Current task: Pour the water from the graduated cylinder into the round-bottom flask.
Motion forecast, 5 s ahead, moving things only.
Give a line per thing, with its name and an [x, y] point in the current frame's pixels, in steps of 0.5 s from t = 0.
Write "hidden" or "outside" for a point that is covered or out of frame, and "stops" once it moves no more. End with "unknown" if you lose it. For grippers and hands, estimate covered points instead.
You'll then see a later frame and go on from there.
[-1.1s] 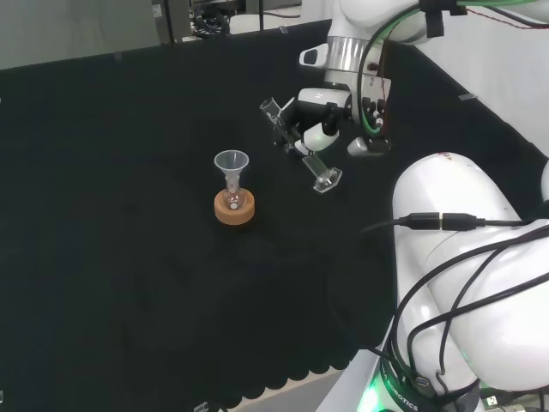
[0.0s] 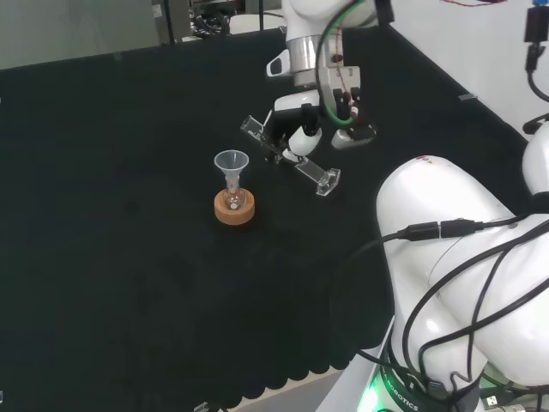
clear graduated cylinder: [291, 156] [297, 157] [302, 159] [303, 161] [296, 162] [295, 161] [292, 159] [291, 158] stops
robot's hand: [285, 163] [295, 161] [298, 165] [299, 169] [294, 170] [293, 169] [291, 167] [290, 166] stops

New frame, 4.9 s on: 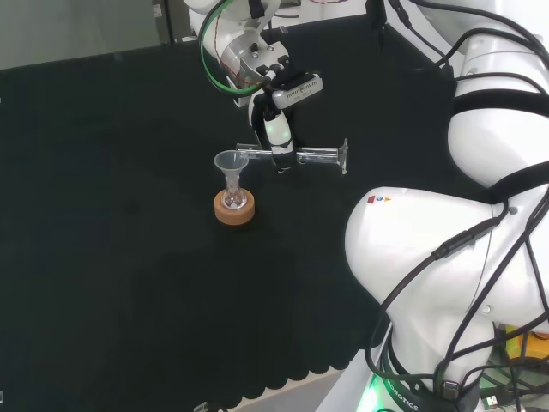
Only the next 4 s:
clear graduated cylinder: [292, 154] [292, 154] [290, 154] [289, 154] [288, 153] [289, 150] [291, 146] [292, 142] [290, 137]
robot's hand: [293, 162] [292, 162] [291, 162] [288, 162] [287, 161] [288, 157] [292, 154] [286, 154] [284, 145]

